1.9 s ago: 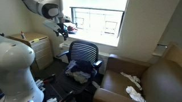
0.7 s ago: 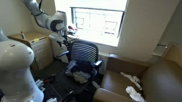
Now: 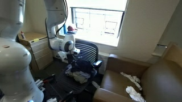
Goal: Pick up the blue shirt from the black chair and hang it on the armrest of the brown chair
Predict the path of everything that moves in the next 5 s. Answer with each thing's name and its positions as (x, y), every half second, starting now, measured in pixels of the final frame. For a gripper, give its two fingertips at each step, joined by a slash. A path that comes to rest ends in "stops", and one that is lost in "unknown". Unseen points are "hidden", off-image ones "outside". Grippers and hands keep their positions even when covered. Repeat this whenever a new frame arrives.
gripper: (73, 68)/(69, 64) (74, 66)/(71, 62) (72, 62)/(70, 58) (72, 65)/(70, 61) (74, 70)/(73, 65) (73, 68)/(72, 63) (69, 68)/(69, 63) (73, 70)/(73, 65) (74, 71)/(74, 66) (80, 64)/(78, 59) (80, 63)/(79, 59)

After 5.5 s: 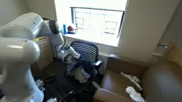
gripper: (80, 64)/(79, 59) (85, 64)/(83, 61) (80, 67)/(80, 62) (81, 66)/(80, 63) (83, 61)/(83, 61) (86, 55)/(85, 54) (83, 64)/(82, 61) (82, 66)/(81, 63) (81, 67)/(81, 65) (84, 64)/(84, 64) (88, 56)/(88, 56)

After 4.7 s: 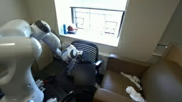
navy blue shirt: (85, 66) (86, 62) (86, 53) (94, 47) (101, 41) (111, 57) (114, 65) (118, 65) (120, 65) (120, 66) (121, 76)
gripper: (85, 62)/(85, 62) (88, 53)/(88, 52) (87, 34)/(87, 34) (87, 12)/(87, 12) (100, 5)/(99, 5) (115, 29)/(115, 28) (120, 41)/(120, 40) (125, 40)/(125, 39) (128, 39)/(128, 38) (127, 40)/(127, 39) (131, 69)/(131, 68)

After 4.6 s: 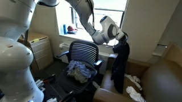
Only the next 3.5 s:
navy blue shirt: (120, 67) (121, 78) (121, 90) (120, 89) (124, 91) (131, 97) (131, 98) (131, 99)
gripper: (126, 44)/(126, 43) (132, 76)/(132, 75) (126, 87)/(126, 87) (118, 78)/(119, 78) (138, 92)/(138, 91) outside outside outside

